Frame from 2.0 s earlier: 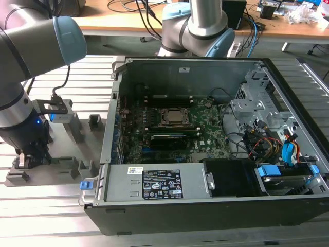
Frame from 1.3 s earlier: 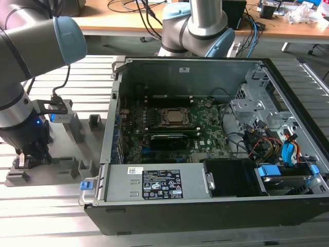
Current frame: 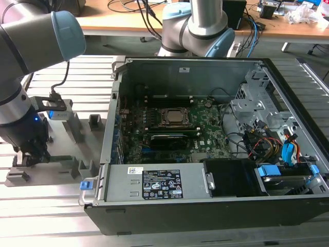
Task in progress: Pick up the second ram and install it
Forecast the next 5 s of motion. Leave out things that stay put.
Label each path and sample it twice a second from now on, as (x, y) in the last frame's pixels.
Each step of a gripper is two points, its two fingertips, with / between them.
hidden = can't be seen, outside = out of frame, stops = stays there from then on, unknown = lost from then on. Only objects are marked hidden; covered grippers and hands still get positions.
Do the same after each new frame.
green RAM stick: (43, 160) (41, 158) (40, 156) (38, 154) (37, 152) (35, 149) (34, 147) (32, 145) (30, 143) (29, 140) (26, 137)
black robot gripper: (44, 162)/(45, 158) (43, 160)/(44, 157) (42, 158)/(43, 155) (40, 156)/(41, 153) (39, 154)/(40, 151) (38, 152)/(39, 149) (36, 150)/(37, 147) (34, 148)/(35, 145) (33, 146)/(34, 143) (31, 143)/(32, 140) (28, 139)/(29, 136)

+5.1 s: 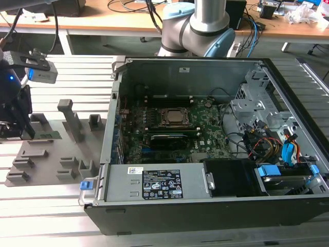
green RAM stick: (25, 136) (23, 133) (21, 129) (19, 126) (16, 122) (13, 117) (10, 113) (8, 110) (5, 106) (3, 102) (0, 98)
black robot gripper: (27, 138)/(28, 135) (25, 136)/(26, 132) (23, 132)/(24, 129) (20, 129)/(21, 126) (18, 125)/(19, 122) (15, 120)/(16, 117) (12, 116)/(13, 113) (10, 112)/(11, 109) (7, 109)/(8, 105) (5, 105)/(6, 102) (2, 100)/(3, 97)

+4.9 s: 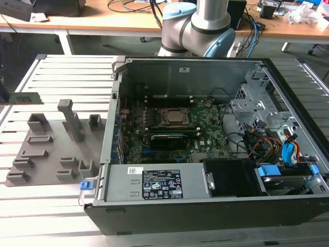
green RAM stick: (0, 99) (0, 93) (1, 90) (8, 90) (20, 90) (35, 90) (57, 90) (80, 90) (101, 90) (119, 90) (130, 90)
black robot gripper: (2, 101)/(3, 98) (1, 96)/(1, 93) (2, 93)/(2, 90) (10, 93)/(11, 90) (23, 93)/(24, 90) (38, 93)/(39, 90) (59, 93)/(60, 90) (82, 93)/(82, 90) (103, 93)/(104, 90) (122, 93)/(122, 90) (133, 92)/(133, 89)

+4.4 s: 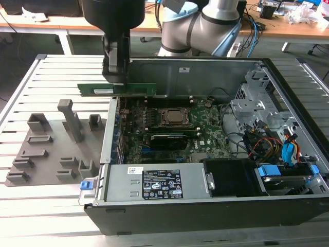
green RAM stick: (117, 90) (128, 90) (139, 90) (150, 90) (161, 89) (172, 87) (181, 84) (188, 83) (194, 86) (197, 89) (199, 90)
black robot gripper: (120, 93)/(120, 90) (131, 92)/(131, 89) (142, 92)/(142, 89) (153, 92)/(153, 89) (164, 91)/(164, 88) (176, 89)/(176, 86) (184, 87)/(184, 84) (192, 86)/(191, 83) (198, 89)/(197, 86) (201, 91)/(200, 88) (203, 93)/(203, 90)

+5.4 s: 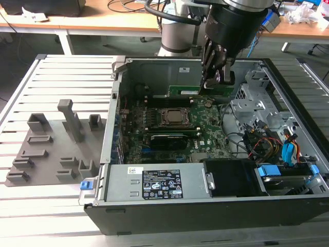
green RAM stick: (201, 92) (202, 94) (202, 96) (202, 97) (201, 98) (201, 98) (200, 98) (199, 98) (199, 100) (198, 102) (197, 104)
black robot gripper: (205, 94)/(204, 91) (205, 96)/(205, 93) (206, 98)/(205, 95) (205, 100)/(205, 96) (205, 100)/(204, 97) (204, 101)/(204, 97) (204, 101)/(203, 98) (203, 101)/(203, 98) (202, 103)/(202, 100) (202, 105)/(201, 102) (201, 107)/(200, 104)

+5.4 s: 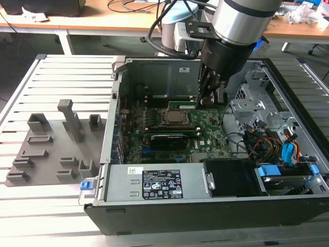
green RAM stick: (197, 106) (197, 108) (196, 110) (196, 112) (196, 113) (195, 114) (195, 116) (195, 117) stops
black robot gripper: (200, 109)/(200, 105) (200, 110)/(200, 107) (200, 112)/(199, 109) (200, 114)/(199, 111) (199, 115)/(199, 112) (199, 117)/(198, 113) (199, 118)/(198, 115) (198, 119)/(198, 116) stops

